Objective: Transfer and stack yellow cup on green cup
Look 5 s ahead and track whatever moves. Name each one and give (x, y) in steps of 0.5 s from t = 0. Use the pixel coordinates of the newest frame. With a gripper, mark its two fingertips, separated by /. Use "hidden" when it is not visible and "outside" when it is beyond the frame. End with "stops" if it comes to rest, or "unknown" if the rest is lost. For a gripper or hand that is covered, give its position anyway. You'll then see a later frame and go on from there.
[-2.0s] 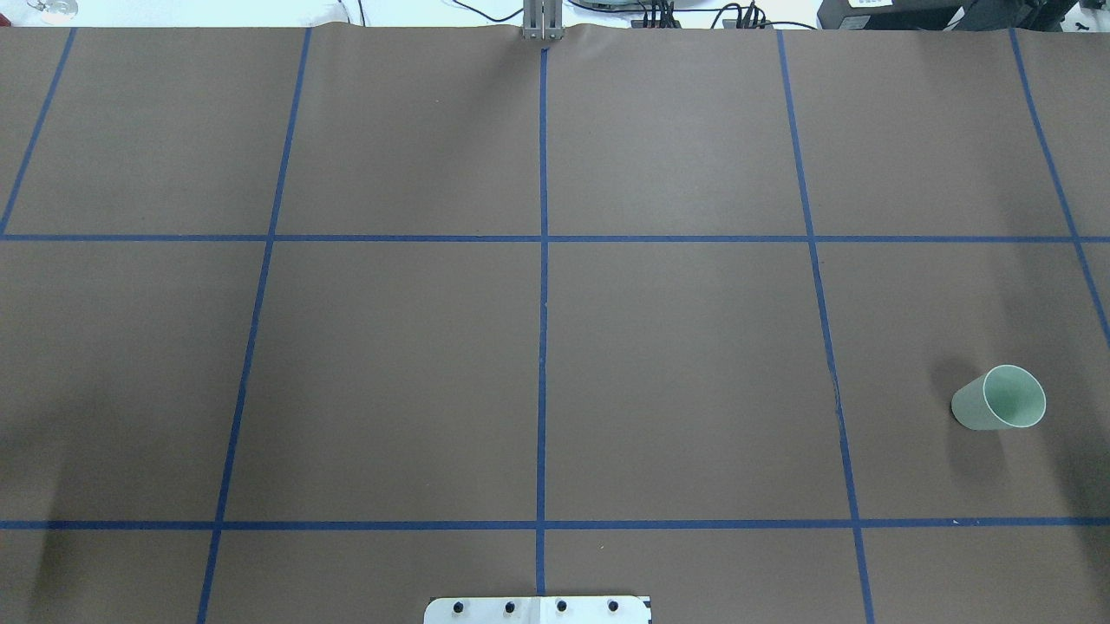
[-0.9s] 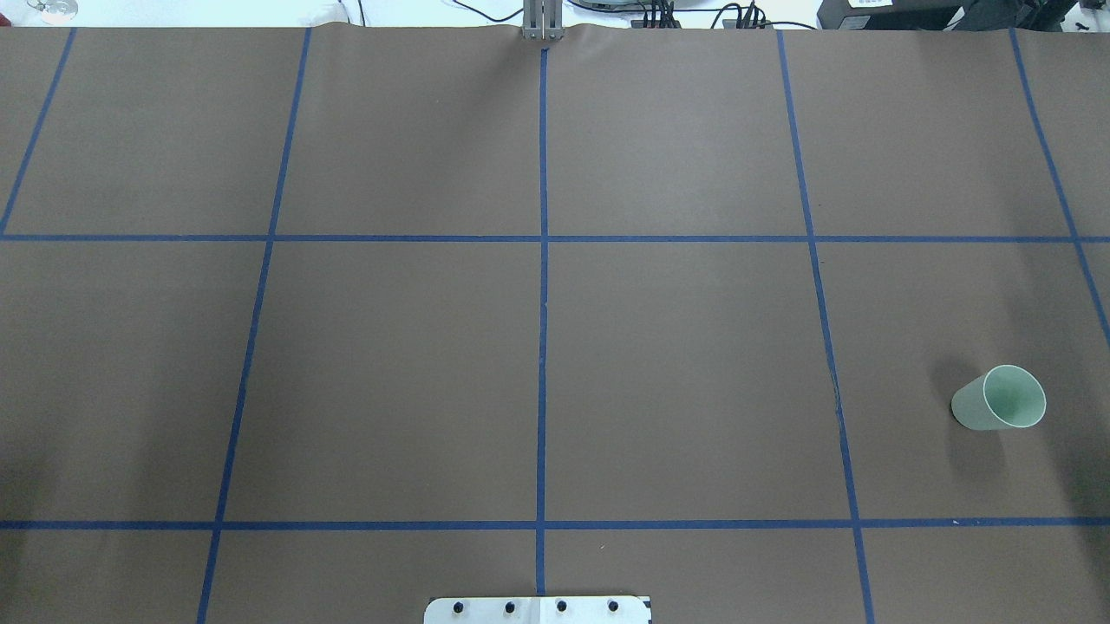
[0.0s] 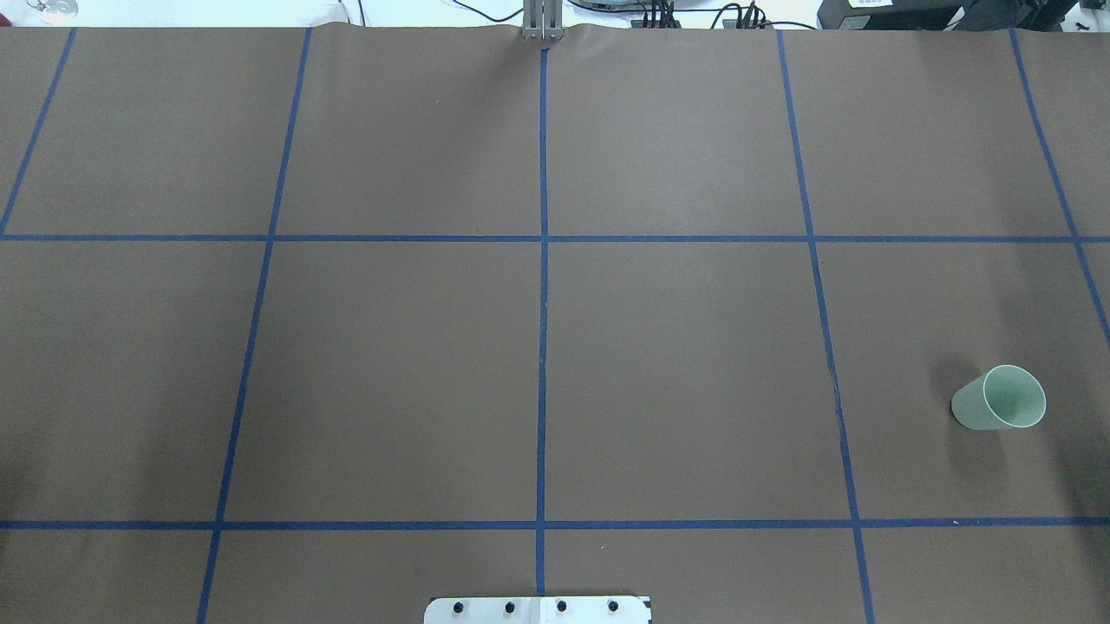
yellow cup: hidden hidden hidden hidden hidden hidden (369, 132) (526, 185) (592, 222) (603, 251) (613, 265)
robot's left gripper: outside outside outside outside outside (178, 118)/(225, 107) (390, 148)/(434, 159) (538, 192)/(578, 215) (588, 215)/(616, 255) (600, 243)/(627, 285) (617, 257)/(642, 300)
robot's right gripper: outside outside outside outside outside (1072, 229)/outside (1009, 190)/(1062, 190) (881, 176)/(936, 185) (738, 199)/(797, 215) (662, 234)/(725, 247) (647, 250)/(711, 262)

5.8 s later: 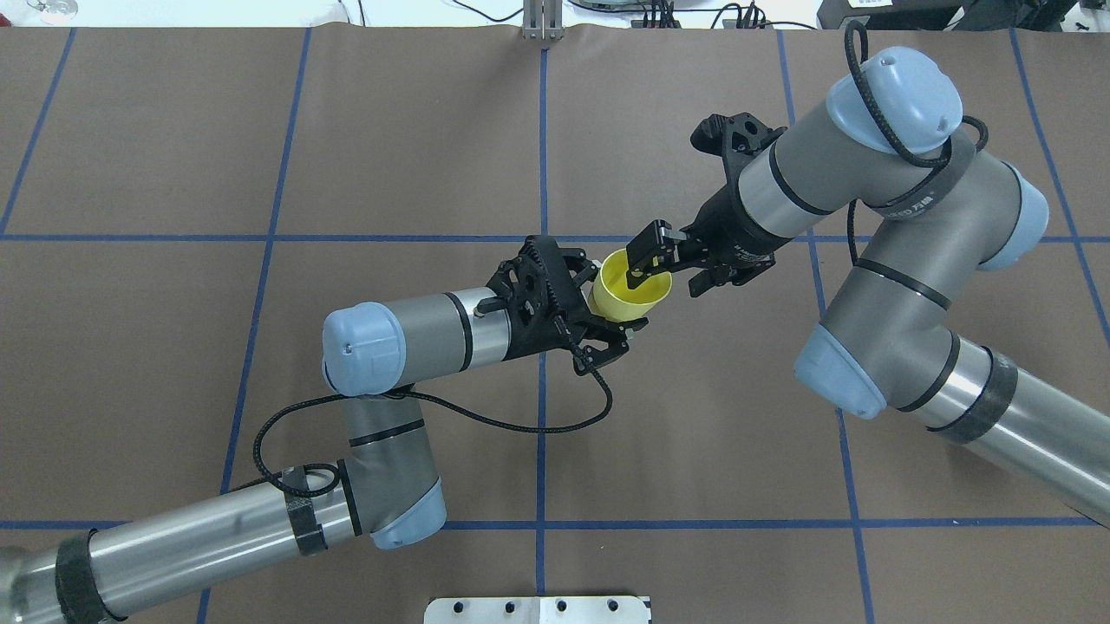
yellow cup: (630, 286) (633, 291) (637, 290) (642, 276) (711, 254) (866, 228) (1020, 271) (1061, 347) (1058, 383) (1052, 388) (1043, 383)
robot's left gripper: (634, 274)/(655, 322) (637, 278)/(658, 327) (643, 278)/(663, 327) (650, 263)/(674, 311) (641, 252)/(667, 298) (640, 251)/(665, 295) (636, 243)/(662, 286) (627, 238)/(654, 281) stops
robot's right gripper: (634, 277)/(694, 285) (639, 282)/(685, 288) (649, 284)/(669, 287) (654, 285)/(661, 286) (702, 273)/(706, 274) (853, 231)/(857, 232) (1050, 294)/(1054, 295) (1077, 370)/(1082, 371) (1068, 402)/(1072, 403) (1064, 404)/(1068, 405) (1054, 396)/(1058, 397)

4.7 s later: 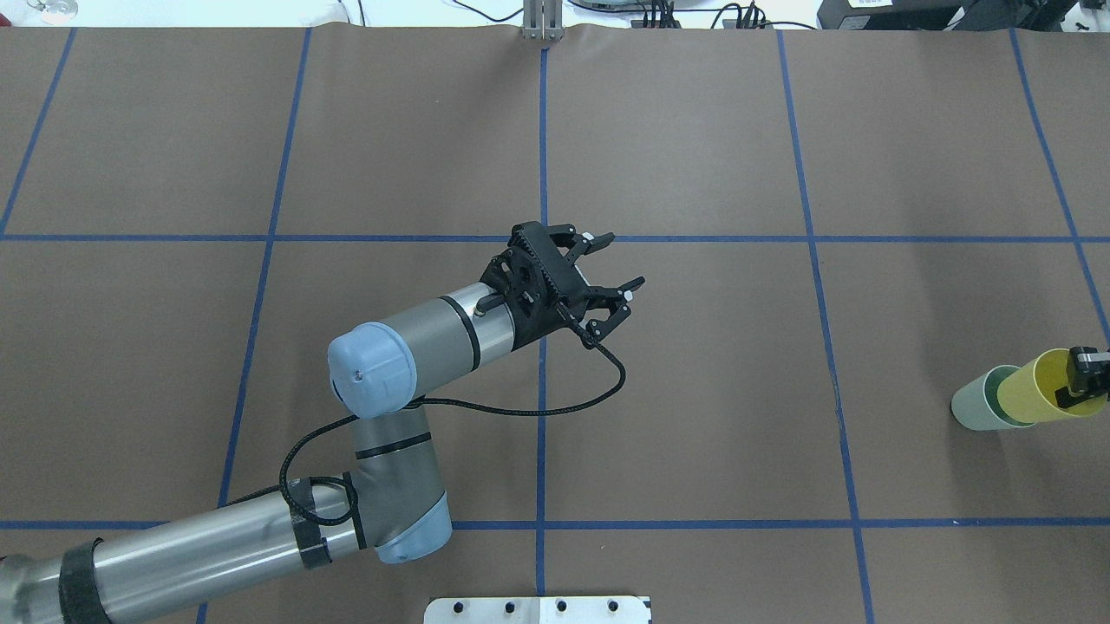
yellow cup: (1049, 387) (1037, 383) (1011, 395) stops
robot's left gripper: (624, 238)/(651, 280) (624, 238)/(651, 280) (624, 237)/(652, 279) (599, 222)/(627, 262) (394, 184)/(436, 226) (213, 180)/(261, 207) (73, 144)/(125, 153) outside outside outside outside
robot's right gripper: (1060, 401)/(1064, 402) (1053, 396)/(1057, 397) (1038, 390)/(1077, 399) (1058, 353)/outside outside outside outside outside outside outside outside

